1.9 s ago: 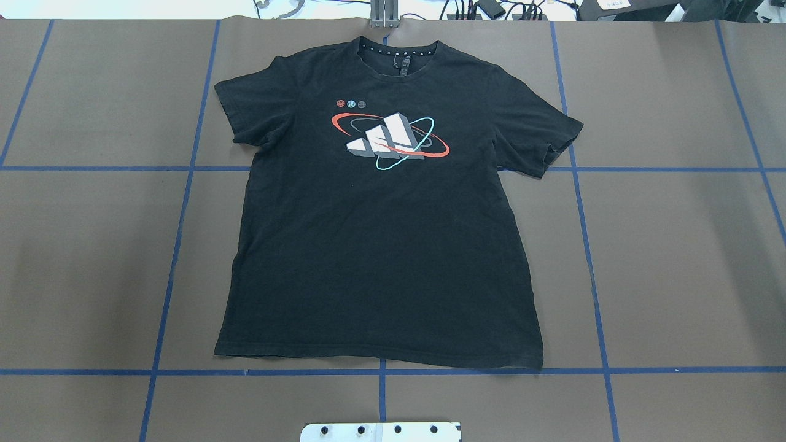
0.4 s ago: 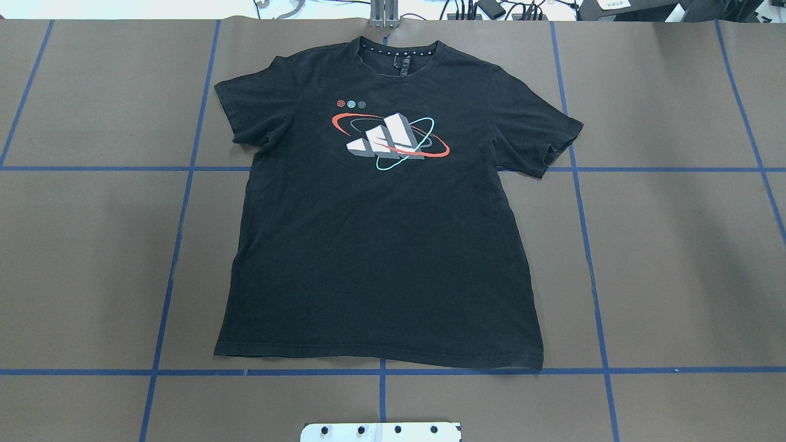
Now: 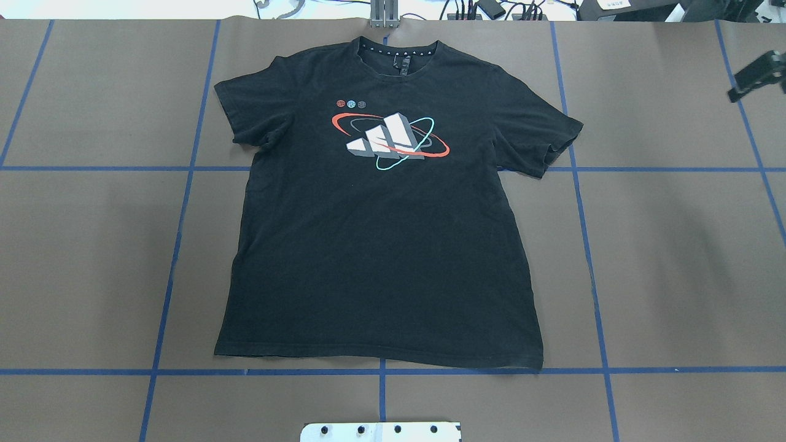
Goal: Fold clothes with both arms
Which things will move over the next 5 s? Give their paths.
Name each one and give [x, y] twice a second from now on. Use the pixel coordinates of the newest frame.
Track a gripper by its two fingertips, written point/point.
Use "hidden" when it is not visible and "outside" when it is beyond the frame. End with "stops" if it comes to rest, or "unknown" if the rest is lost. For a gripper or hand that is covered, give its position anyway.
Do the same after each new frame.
robot's left gripper: outside outside outside/[15, 66] outside/[24, 65] outside/[25, 64] outside/[25, 65] outside/[25, 65] outside/[25, 65] outside/[26, 63] outside/[29, 57] outside/[29, 55]
robot's right gripper: [718, 97]/[766, 88] [639, 94]/[680, 84] [579, 94]/[620, 89] [558, 109]/[596, 104] [555, 119]/[591, 113] [560, 125]/[592, 119] [559, 128]/[588, 123] [562, 130]/[585, 126] [571, 132]/[575, 131] [560, 112]/[561, 111] [500, 92]/[501, 92]

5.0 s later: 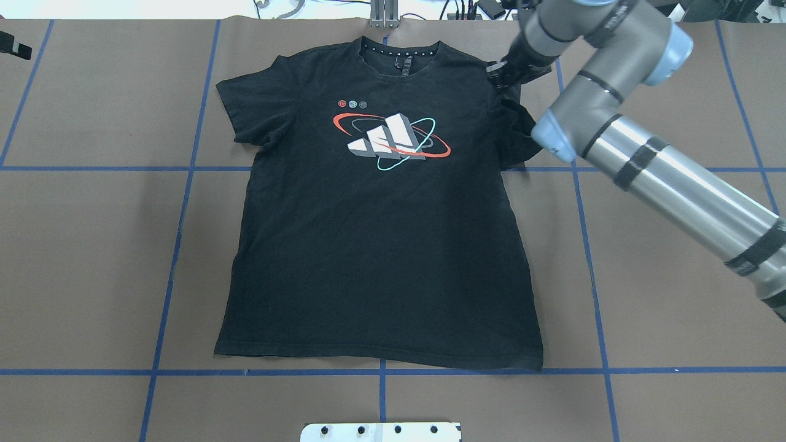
robot's left gripper: outside/[30, 55] outside/[28, 58] outside/[27, 58] [3, 46]/[42, 51] [103, 47]/[141, 46] [176, 57]/[212, 55] [198, 76]/[230, 75] [197, 82]/[229, 81] [203, 88]/[232, 87] [207, 88]/[234, 88] [214, 88]/[236, 88]
robot's right gripper: [501, 92]/[502, 91] [448, 99]/[449, 99] [443, 98]/[445, 98] [416, 86]/[441, 83] [410, 56]/[454, 57] [414, 49]/[459, 50] stops

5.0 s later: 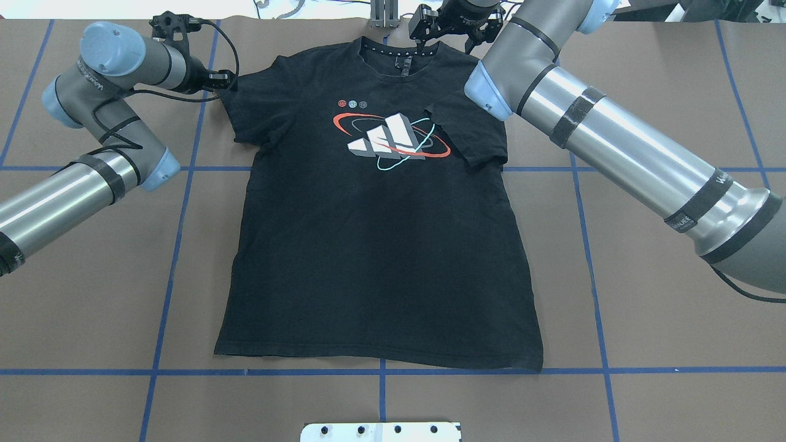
robot's left gripper: [214, 88]/[236, 88] [214, 89]/[235, 88] [217, 89]/[233, 88] [226, 87]/[228, 87] [237, 77]/[237, 77] [278, 74]/[279, 73] [334, 93]/[334, 93] [337, 89]/[337, 89] [346, 83]/[346, 83] [352, 81]/[353, 80] [355, 79]/[356, 79]
robot's right gripper: [420, 50]/[464, 51] [421, 49]/[465, 50] [421, 49]/[465, 50] [421, 49]/[465, 51] [422, 49]/[466, 51] [425, 50]/[469, 52] [439, 48]/[482, 49] [445, 47]/[488, 48] stops

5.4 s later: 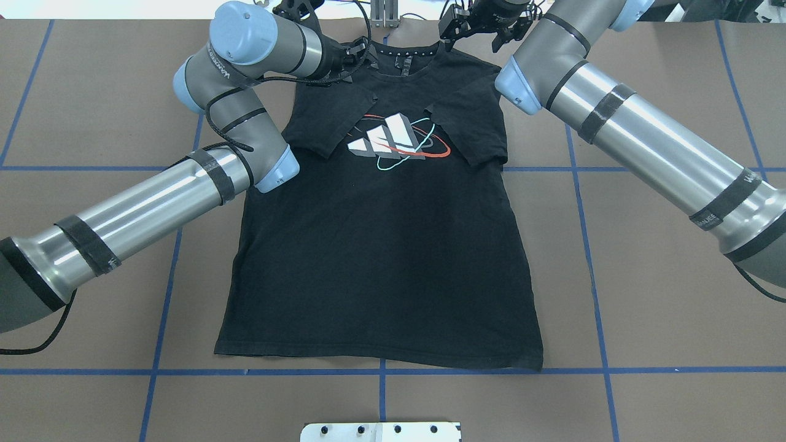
robot's left gripper: [353, 78]/[375, 67] [337, 94]/[372, 76] [271, 129]/[303, 111] [185, 176]/[215, 160] [155, 200]/[185, 185] [159, 200]/[190, 185] [172, 221]/[203, 208] stops
robot's right gripper: [448, 49]/[491, 50] [450, 65]/[493, 68] [481, 100]/[523, 110] [503, 140]/[545, 156] [508, 213]/[551, 224] [514, 278]/[558, 284] [516, 318]/[561, 321] [519, 344]/[562, 348] [524, 359]/[560, 362] [525, 367]/[556, 369] [527, 369]/[552, 370]

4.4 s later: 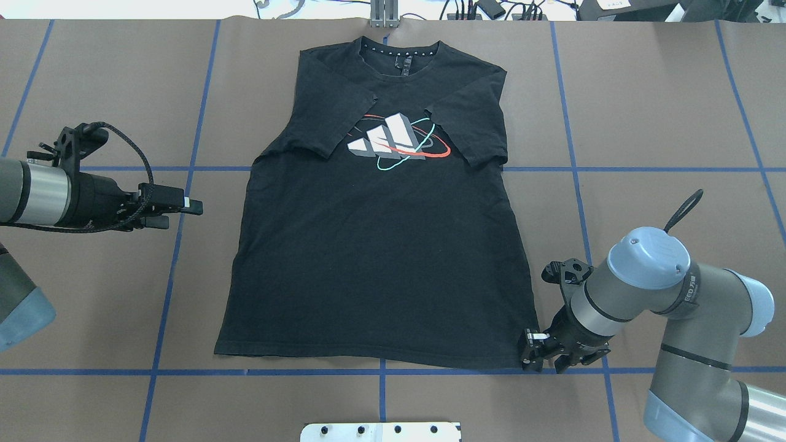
robot's left gripper: [171, 222]/[202, 209] [171, 222]/[202, 209] [171, 221]/[202, 208] [171, 220]/[202, 207] [171, 221]/[202, 208] [180, 249]/[212, 238] [206, 303]/[240, 294] [210, 336]/[245, 327] [207, 342]/[242, 333] [210, 343]/[243, 335] [214, 343]/[245, 336]
robot's right gripper: [525, 366]/[556, 368] [526, 369]/[553, 371] [538, 366]/[543, 366] [541, 361]/[542, 361] [542, 353]/[543, 353] [539, 343]/[539, 343] [537, 332]/[537, 332] [536, 329]/[537, 329] [537, 326]/[538, 326] stops

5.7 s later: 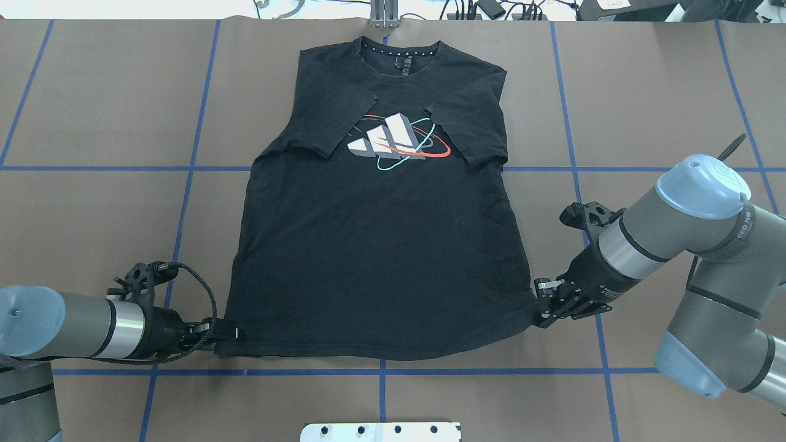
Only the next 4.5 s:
black printed T-shirt: [383, 212] [383, 212] [383, 212] [383, 212] [383, 212] [383, 212] [383, 214] [382, 225] [383, 242] [388, 275]
robot's left gripper: [216, 343]/[245, 336] [216, 344]/[244, 337] [217, 346]/[245, 339] [218, 346]/[245, 340] [220, 346]/[248, 339] [228, 345]/[244, 341] [242, 343]/[243, 342] [237, 361]/[238, 361] [237, 380]/[238, 380] [226, 410]/[227, 410]
robot's right gripper: [539, 323]/[540, 323] [539, 323]/[540, 323] [539, 323]/[540, 323] [540, 322]/[540, 323] [539, 322]/[540, 323] [539, 323]/[540, 323] [540, 321]/[540, 321] [551, 321]/[552, 321] [581, 361]/[582, 361] [608, 388]/[609, 388]

